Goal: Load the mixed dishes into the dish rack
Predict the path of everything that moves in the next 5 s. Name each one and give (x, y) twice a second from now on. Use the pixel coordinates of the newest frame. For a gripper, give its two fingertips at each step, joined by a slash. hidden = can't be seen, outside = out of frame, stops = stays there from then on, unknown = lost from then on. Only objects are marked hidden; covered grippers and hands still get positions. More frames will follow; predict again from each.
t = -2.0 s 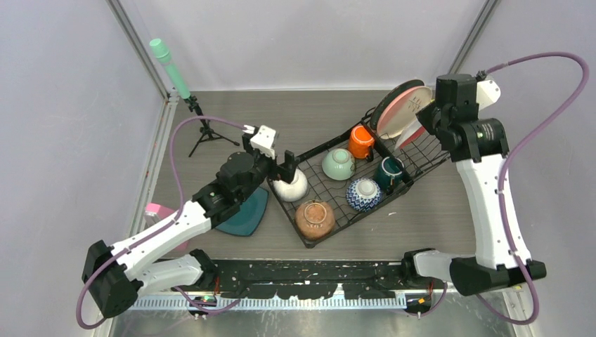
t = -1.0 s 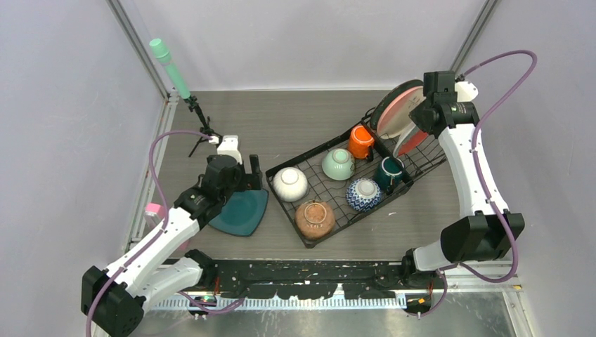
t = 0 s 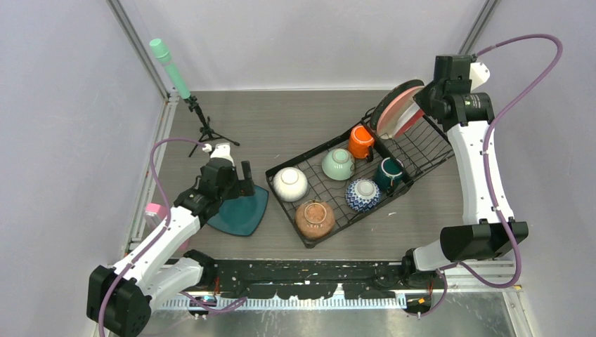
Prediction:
red and blue plate: (416, 112) (417, 122) (420, 127) stops
left gripper: (246, 162)/(204, 168) (246, 162)/(204, 168) (245, 161)/(203, 168) (243, 161)/(202, 169) (235, 161)/(196, 171) (222, 160)/(184, 173) (214, 160)/(177, 175) (214, 162)/(177, 177) (213, 165)/(178, 179) (213, 168)/(180, 181) (210, 171)/(180, 184)
right gripper: (414, 98)/(419, 102) (411, 105)/(415, 110) (409, 109)/(414, 114) (403, 105)/(420, 123) (397, 103)/(423, 127) (370, 121)/(398, 141) (341, 139)/(366, 159) (301, 162)/(316, 188) (262, 186)/(266, 217) (250, 188)/(253, 218) (245, 188)/(251, 217)

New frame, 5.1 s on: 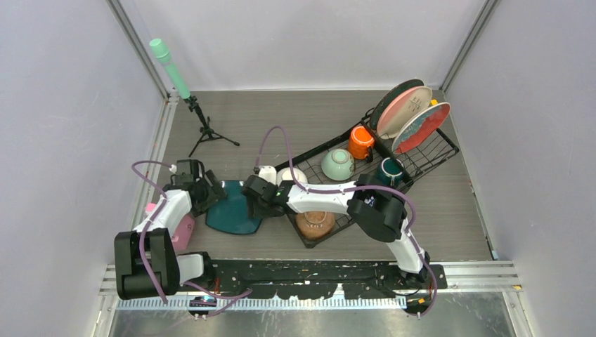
left gripper: (210, 171)/(180, 184) (207, 175)/(183, 190) (203, 179)/(221, 199) (199, 180)/(223, 195) (203, 180)/(229, 195) (204, 190)/(230, 204) (204, 194)/(231, 208) (205, 195)/(232, 209) (205, 196)/(230, 212) (204, 196)/(226, 212) (204, 195)/(222, 209)
right gripper: (245, 188)/(250, 217) (241, 181)/(250, 209) (245, 175)/(256, 202) (247, 173)/(258, 199) (247, 173)/(259, 200) (244, 168)/(255, 193) (243, 165)/(254, 190) (244, 162)/(253, 188) (245, 161)/(253, 187) (244, 161)/(251, 188) (242, 164)/(248, 193)

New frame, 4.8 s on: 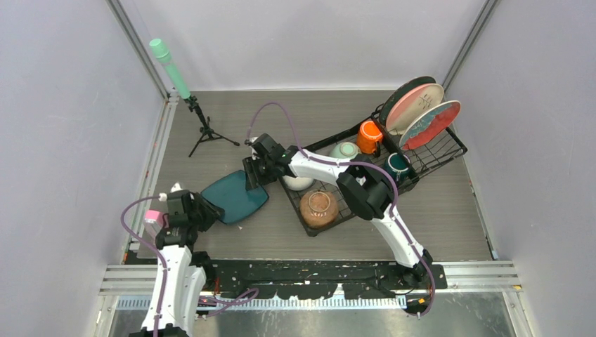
teal square plate: (234, 196) (232, 197) (231, 197) (230, 195) (229, 189) (225, 179) (216, 170) (204, 166) (197, 166) (198, 167) (217, 165)
red and blue plate: (430, 125) (430, 125) (430, 125) (430, 125) (430, 125) (430, 125) (430, 125) (430, 125) (426, 128) (415, 134) (413, 135)
black wire dish rack: (367, 169) (367, 169) (367, 169) (367, 169) (367, 169) (367, 169) (367, 169) (367, 169) (363, 172) (352, 179) (349, 181)
left gripper: (202, 195)/(223, 211) (205, 194)/(221, 207) (209, 193)/(218, 202) (211, 192)/(217, 198) (211, 187)/(216, 192) (207, 178)/(212, 181) (200, 171)/(204, 174) (190, 169)/(193, 172) (183, 169)/(186, 172) (184, 169)/(187, 172) (200, 166)/(203, 168)
right gripper: (244, 161)/(250, 189) (241, 168)/(246, 198) (237, 174)/(242, 206) (238, 171)/(242, 203) (250, 150)/(251, 183) (272, 132)/(269, 167) (279, 144)/(279, 178) (264, 163)/(270, 197) (252, 174)/(264, 206) (239, 181)/(253, 214) (268, 157)/(287, 176)

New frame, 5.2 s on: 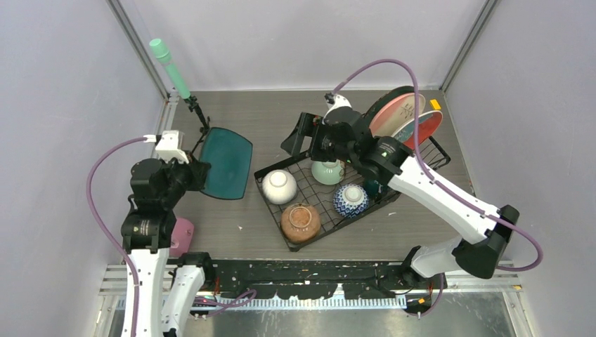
teal square plate: (225, 164) (247, 156) (268, 147) (285, 143) (286, 146) (286, 148) (287, 149) stops
left gripper: (207, 164)/(210, 167) (230, 159)/(234, 162) (253, 155)/(257, 158) (272, 152)/(275, 155) (271, 154)/(275, 158) (271, 155)/(275, 160) (271, 156)/(276, 161) (275, 157)/(279, 162) (277, 156)/(281, 161) (277, 157)/(281, 162) (268, 159)/(289, 170)
right gripper: (283, 145)/(304, 158) (284, 139)/(303, 156) (286, 132)/(302, 153) (288, 129)/(303, 152) (286, 133)/(301, 152) (285, 138)/(298, 152) (284, 140)/(297, 153) (282, 137)/(303, 156) (288, 137)/(306, 157) (288, 144)/(302, 155) (295, 143)/(303, 151)

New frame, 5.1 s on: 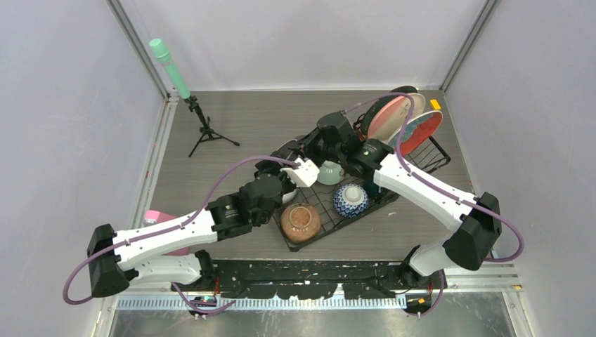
teal square plate: (291, 153) (294, 157) (300, 160) (308, 156) (316, 157) (338, 157) (352, 160) (357, 162) (372, 159) (409, 154) (416, 153)
left gripper: (266, 159)/(290, 171) (246, 154)/(286, 181) (225, 155)/(271, 183) (213, 152)/(260, 170) (203, 145)/(251, 155) (203, 144)/(251, 147) (203, 144)/(251, 145) (203, 144)/(250, 144) (204, 143)/(252, 143) (208, 140)/(256, 143) (210, 139)/(258, 143)
right gripper: (296, 142)/(303, 151) (303, 143)/(308, 150) (309, 144)/(314, 150) (316, 141)/(321, 146) (322, 141)/(327, 147) (345, 140)/(351, 145) (360, 141)/(366, 146) (365, 142)/(371, 147) (380, 137)/(385, 142) (419, 134)/(422, 139) (429, 138)/(432, 144)

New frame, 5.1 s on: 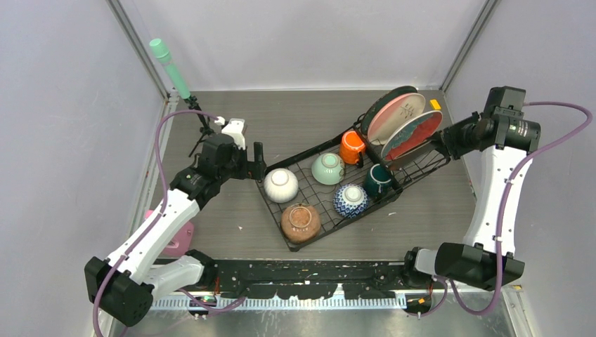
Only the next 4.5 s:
left gripper: (210, 139)/(258, 143) (209, 139)/(256, 142) (208, 139)/(255, 141) (207, 139)/(253, 140) (206, 139)/(252, 140) (206, 139)/(253, 140) (206, 139)/(253, 139) (205, 138)/(252, 139) (199, 137)/(244, 132) (190, 136)/(233, 124)
right gripper: (430, 139)/(433, 144) (434, 132)/(437, 138) (436, 130)/(438, 136) (438, 128)/(440, 134) (439, 126)/(441, 131) (438, 120)/(441, 126) (438, 115)/(443, 125) (439, 112)/(447, 132) (440, 109)/(452, 133) (441, 106)/(457, 129)

